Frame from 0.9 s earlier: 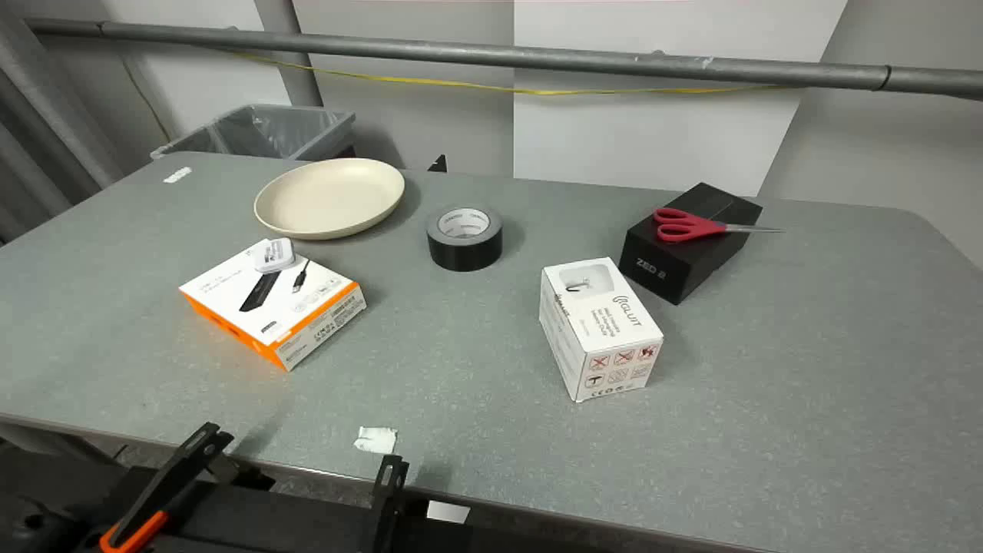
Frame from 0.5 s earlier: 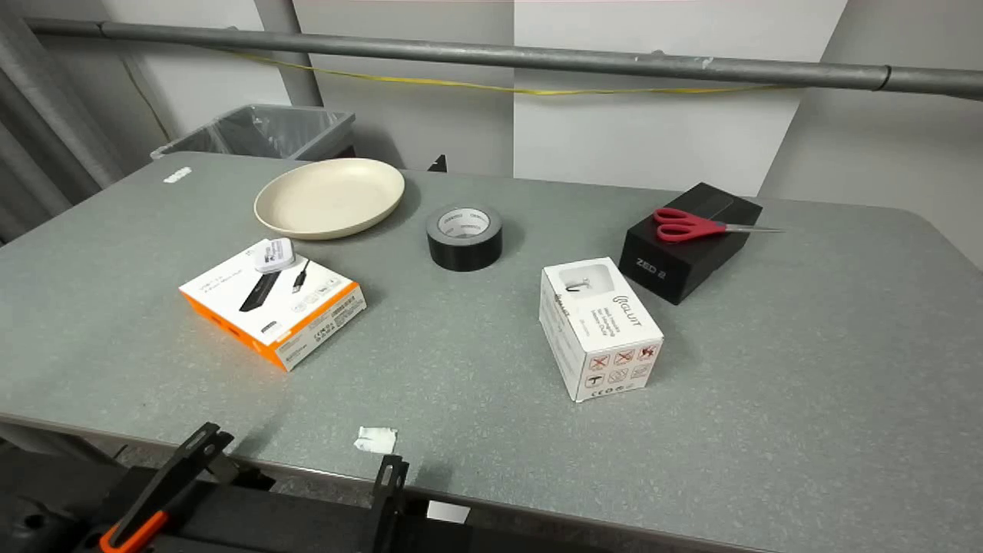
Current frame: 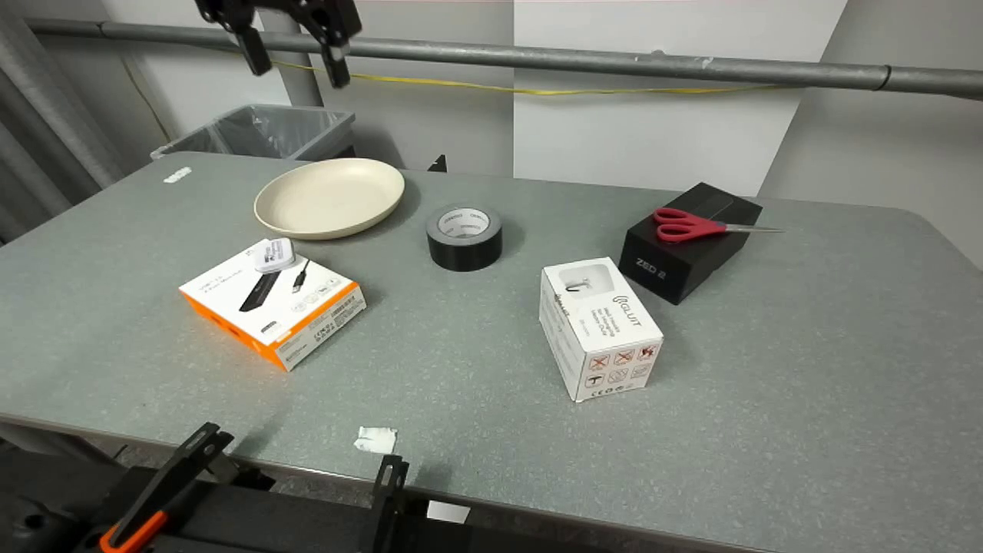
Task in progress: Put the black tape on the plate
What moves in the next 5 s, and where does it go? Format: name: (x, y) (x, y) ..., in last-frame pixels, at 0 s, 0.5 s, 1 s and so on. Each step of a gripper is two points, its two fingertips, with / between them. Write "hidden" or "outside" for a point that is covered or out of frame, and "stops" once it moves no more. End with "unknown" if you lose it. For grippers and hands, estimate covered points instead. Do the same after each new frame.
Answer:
black tape roll: (464, 238) (464, 238) (464, 238) (464, 238) (464, 237) (457, 228) (432, 207) (394, 181) (360, 160) (352, 173) (345, 186)
black robot gripper: (263, 72)/(339, 86) (316, 102)/(385, 118) (349, 141)/(413, 157) (405, 206)/(458, 221) (418, 222)/(457, 234) (420, 217)/(440, 224) (396, 195)/(415, 202) (356, 170)/(375, 178) (320, 150)/(340, 158) (313, 161)/(336, 168) (306, 171)/(331, 177)

